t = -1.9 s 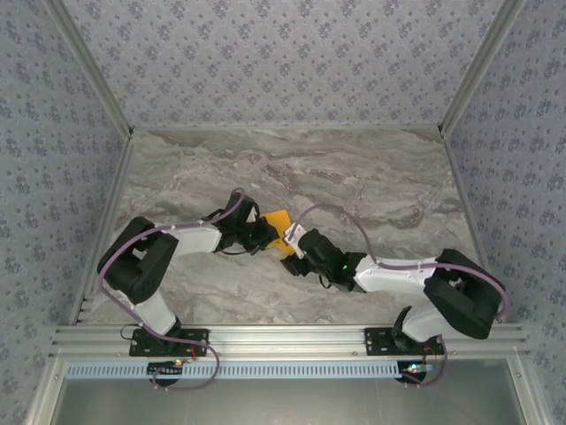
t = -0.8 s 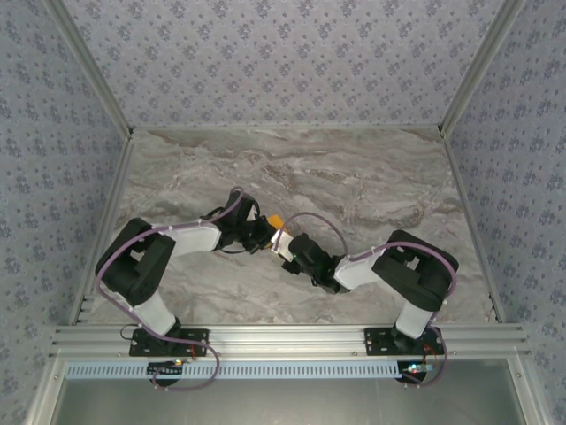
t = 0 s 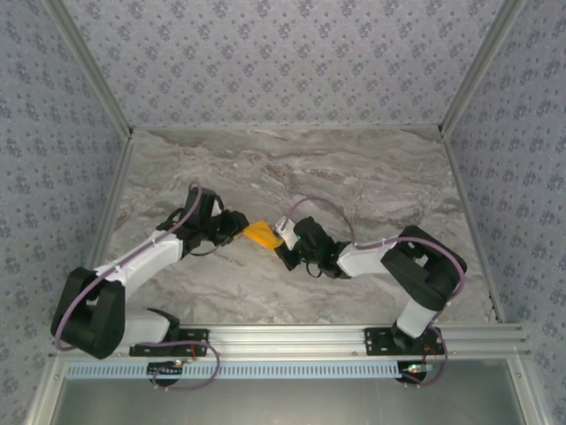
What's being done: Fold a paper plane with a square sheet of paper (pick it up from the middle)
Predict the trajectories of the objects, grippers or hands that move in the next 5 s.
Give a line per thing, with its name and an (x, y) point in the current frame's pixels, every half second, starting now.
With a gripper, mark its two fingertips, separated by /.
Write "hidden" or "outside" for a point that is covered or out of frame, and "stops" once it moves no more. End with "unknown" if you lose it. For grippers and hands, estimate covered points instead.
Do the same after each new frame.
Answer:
orange paper: (263, 236) (256, 238) (257, 243) stops
robot's left gripper: (243, 229)/(248, 224) (245, 244)/(249, 239) (249, 243)/(253, 239) (252, 244)/(256, 241) (254, 244)/(257, 241) (254, 244)/(257, 241) (254, 244)/(257, 242) (254, 245)/(256, 243) (254, 245)/(256, 242) (254, 244)/(256, 242) (258, 242)/(261, 239)
robot's right gripper: (276, 247)/(277, 247) (266, 247)/(267, 247) (261, 251)/(262, 250) (261, 254)/(262, 254) (262, 253)/(264, 253) (264, 253)/(266, 253) (267, 258)/(268, 257) (266, 258)/(268, 257) (267, 259)/(271, 257) (272, 264)/(274, 263) (271, 264)/(272, 263)

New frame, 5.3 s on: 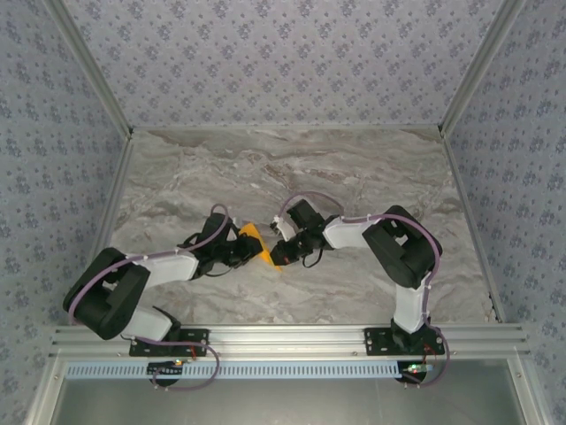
robot's right gripper: (271, 262)/(272, 262) (271, 262)/(271, 262) (270, 262)/(272, 262) (275, 263)/(276, 263) (277, 255)/(280, 254) (270, 260)/(270, 259) (272, 262)/(273, 262) (284, 274)/(285, 274) (264, 255)/(265, 254) (269, 261)/(270, 261) (281, 270)/(281, 270)

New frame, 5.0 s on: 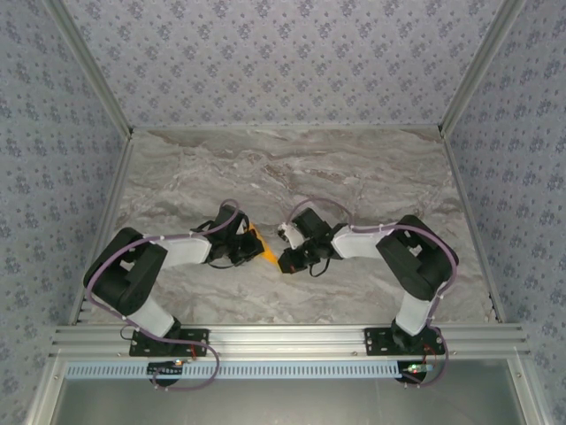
robot's left gripper: (261, 251)/(261, 251) (262, 251)/(262, 251) (262, 250)/(262, 250) (253, 235)/(256, 234) (249, 237)/(252, 237) (248, 239)/(250, 238) (233, 232)/(234, 232) (218, 220)/(219, 220) (259, 248)/(260, 248) (258, 244)/(258, 244) (228, 231)/(228, 231)
robot's right gripper: (281, 270)/(281, 270) (278, 260)/(279, 260) (273, 261)/(273, 261) (273, 261)/(274, 261) stops

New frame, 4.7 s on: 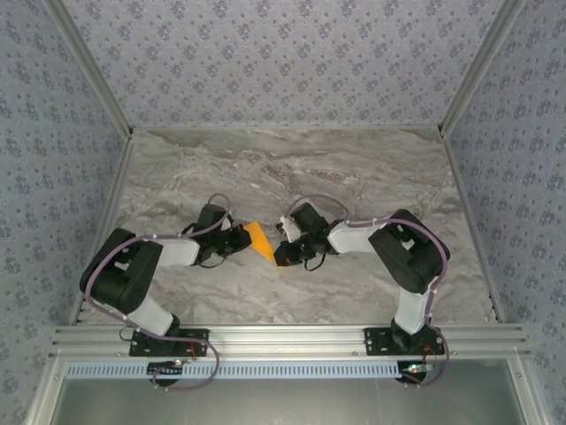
robot's left gripper: (250, 240)/(250, 239) (224, 230)/(224, 230) (249, 232)/(249, 232) (252, 241)/(252, 241) (252, 238)/(252, 238) (252, 236)/(252, 236) (252, 236)/(252, 236) (248, 235)/(252, 233) (249, 226)/(273, 222) (246, 235)/(265, 233) (248, 235)/(263, 232)
robot's right gripper: (276, 264)/(276, 264) (276, 264)/(277, 264) (276, 264)/(277, 264) (279, 269)/(279, 269) (265, 252)/(266, 252) (264, 249)/(265, 249) (278, 263)/(279, 263) (296, 266)/(297, 266) (299, 246)/(320, 245) (307, 244)/(330, 245) (308, 247)/(330, 248)

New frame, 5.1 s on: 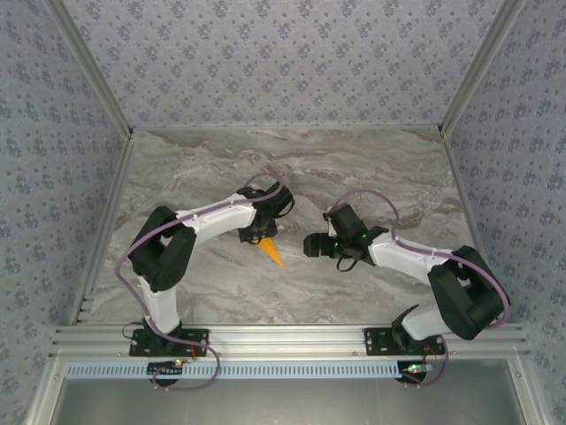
orange paper: (262, 239) (262, 239) (269, 228) (284, 237) (285, 242) (286, 241) (286, 241) (285, 241) (284, 242) (284, 243) (298, 237)
robot's left gripper: (247, 235)/(262, 232) (247, 240)/(254, 238) (258, 221)/(258, 221) (278, 229)/(278, 229) (276, 238)/(276, 238) (276, 238)/(276, 238) (276, 238)/(276, 238) (275, 237)/(276, 237) (274, 240)/(274, 240) (274, 241)/(275, 240) (243, 238)/(264, 228)
robot's right gripper: (308, 247)/(330, 248) (307, 246)/(329, 247) (311, 239)/(333, 242) (305, 236)/(323, 237) (292, 245)/(300, 245) (285, 247)/(296, 247) (283, 252)/(297, 251) (278, 254)/(293, 254) (278, 255)/(291, 256) (284, 255)/(291, 256) (298, 248)/(300, 248)

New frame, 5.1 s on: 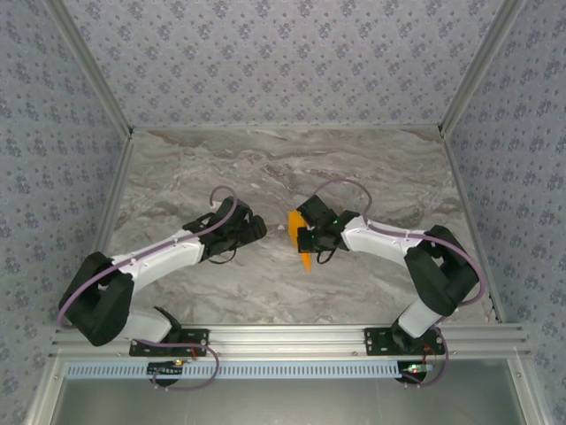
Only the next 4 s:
orange paper: (301, 236) (311, 238) (306, 229) (297, 202) stops
robot's left gripper: (235, 238)/(259, 228) (224, 243)/(252, 231) (221, 244)/(249, 233) (218, 247)/(247, 235) (217, 248)/(246, 237) (213, 243)/(242, 231) (167, 210)/(197, 196) (145, 224)/(176, 213) (157, 210)/(187, 205)
robot's right gripper: (304, 245)/(305, 245) (312, 247)/(316, 247) (311, 242)/(313, 242) (301, 204)/(304, 204) (299, 208)/(306, 207) (297, 204)/(310, 204) (345, 167)/(378, 176) (399, 208)/(430, 220) (385, 200)/(416, 206)

